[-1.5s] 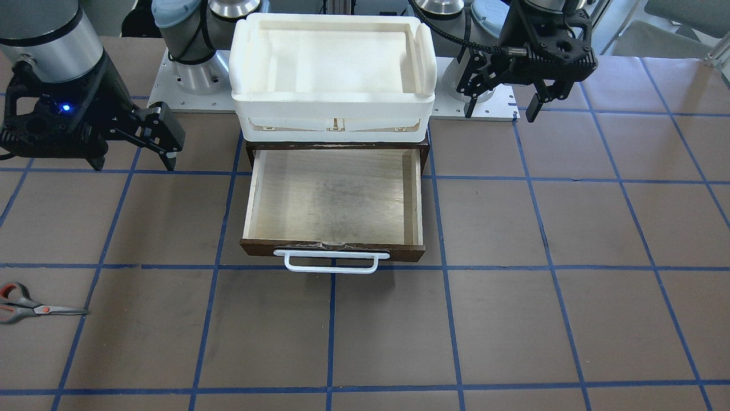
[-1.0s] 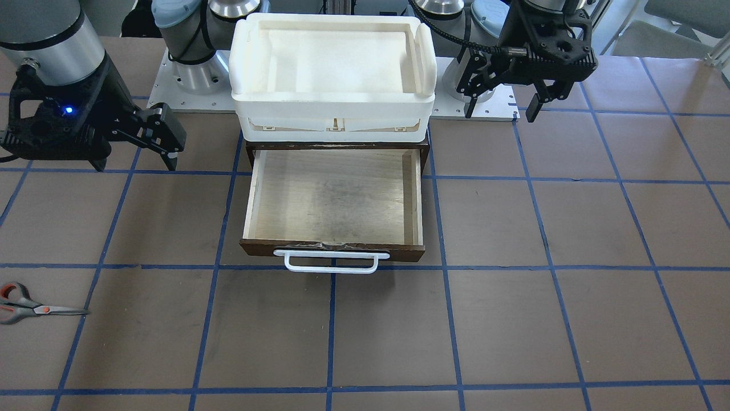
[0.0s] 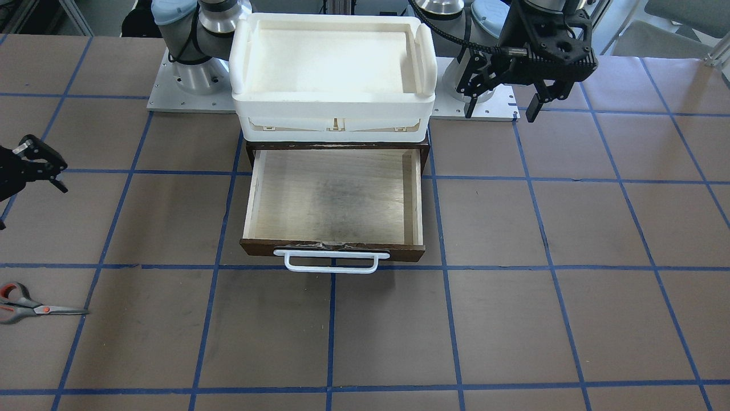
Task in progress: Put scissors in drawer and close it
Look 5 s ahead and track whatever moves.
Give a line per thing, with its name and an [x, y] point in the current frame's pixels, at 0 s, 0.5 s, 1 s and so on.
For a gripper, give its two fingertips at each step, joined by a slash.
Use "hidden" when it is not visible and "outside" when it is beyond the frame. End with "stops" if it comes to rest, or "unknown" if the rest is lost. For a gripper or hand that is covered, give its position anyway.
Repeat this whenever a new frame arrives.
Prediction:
orange and grey scissors: [32, 305] [32, 305] [32, 305] [32, 305] [32, 305] [32, 305] [31, 304] [28, 302] [64, 275] [119, 242] [237, 216]
left gripper: [2, 227]/[65, 191] [1, 257]/[45, 229] [1, 287]/[27, 267] [15, 314]/[36, 280] [24, 330]/[42, 289] [27, 331]/[44, 293] [27, 326]/[42, 295] [24, 316]/[35, 298] [55, 286]/[65, 271] [105, 251]/[115, 239] [229, 226]/[236, 215]

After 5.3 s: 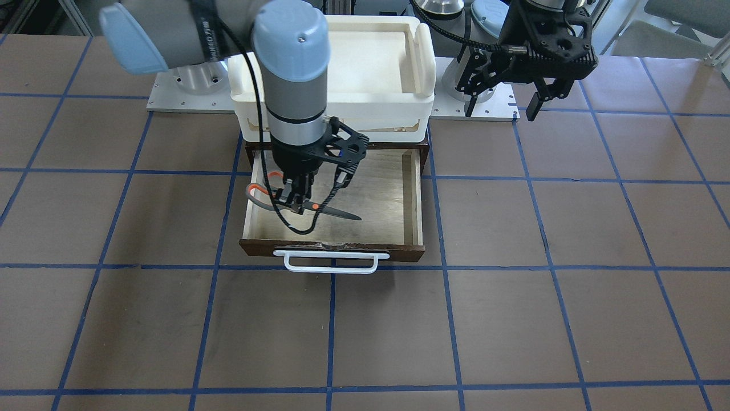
orange and grey scissors: [300, 202] [322, 202] [325, 206] [325, 210] stops
left gripper: [295, 212]/[301, 202] [318, 213]/[322, 203] [322, 217]/[326, 206] [321, 221]/[325, 208] [299, 225]/[310, 207] [217, 210]/[256, 179] [161, 198]/[219, 167] [135, 190]/[200, 174] [116, 184]/[186, 179] [119, 184]/[189, 179] [122, 184]/[191, 179]
right gripper: [469, 116]/[530, 121] [469, 116]/[530, 121] [467, 115]/[529, 119] [465, 114]/[527, 117] [463, 121]/[525, 125] [455, 161]/[517, 163] [427, 206]/[490, 206] [374, 256]/[440, 256] [330, 295]/[398, 295] [316, 298]/[381, 296] [302, 301]/[365, 297]

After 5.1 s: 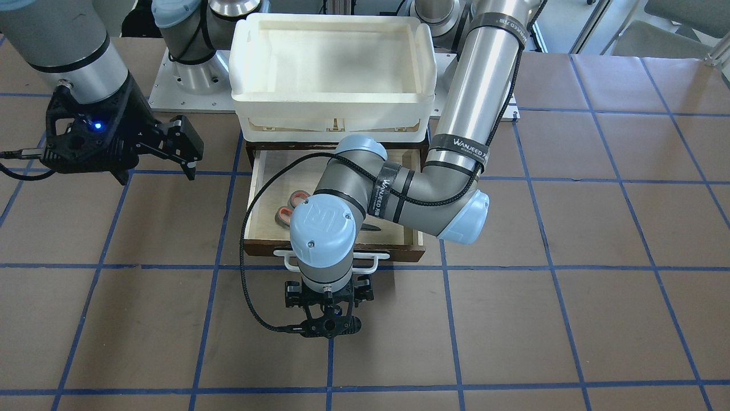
orange and grey scissors: [324, 216] [325, 214] [327, 210] [329, 198] [331, 186] [332, 174] [332, 168] hidden hidden hidden hidden
wooden drawer with white handle: [333, 205] [334, 204] [336, 200] [338, 191] [340, 182] [340, 173] [339, 167] stops
right gripper: [299, 301]/[360, 297] [299, 292]/[361, 288] [300, 280]/[363, 276] [302, 263]/[366, 260] [304, 246]/[369, 244] [306, 233]/[371, 230] [307, 219]/[372, 216] [305, 203]/[370, 200] [306, 196]/[372, 193] [313, 189]/[379, 186] [350, 169]/[414, 168]

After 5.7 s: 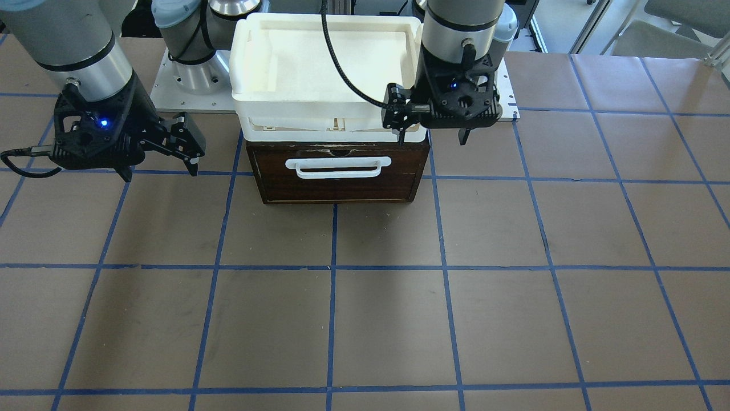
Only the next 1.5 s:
right gripper: [401, 142]/[463, 144] [421, 142]/[483, 144] [440, 143]/[503, 144] [455, 144]/[519, 144]

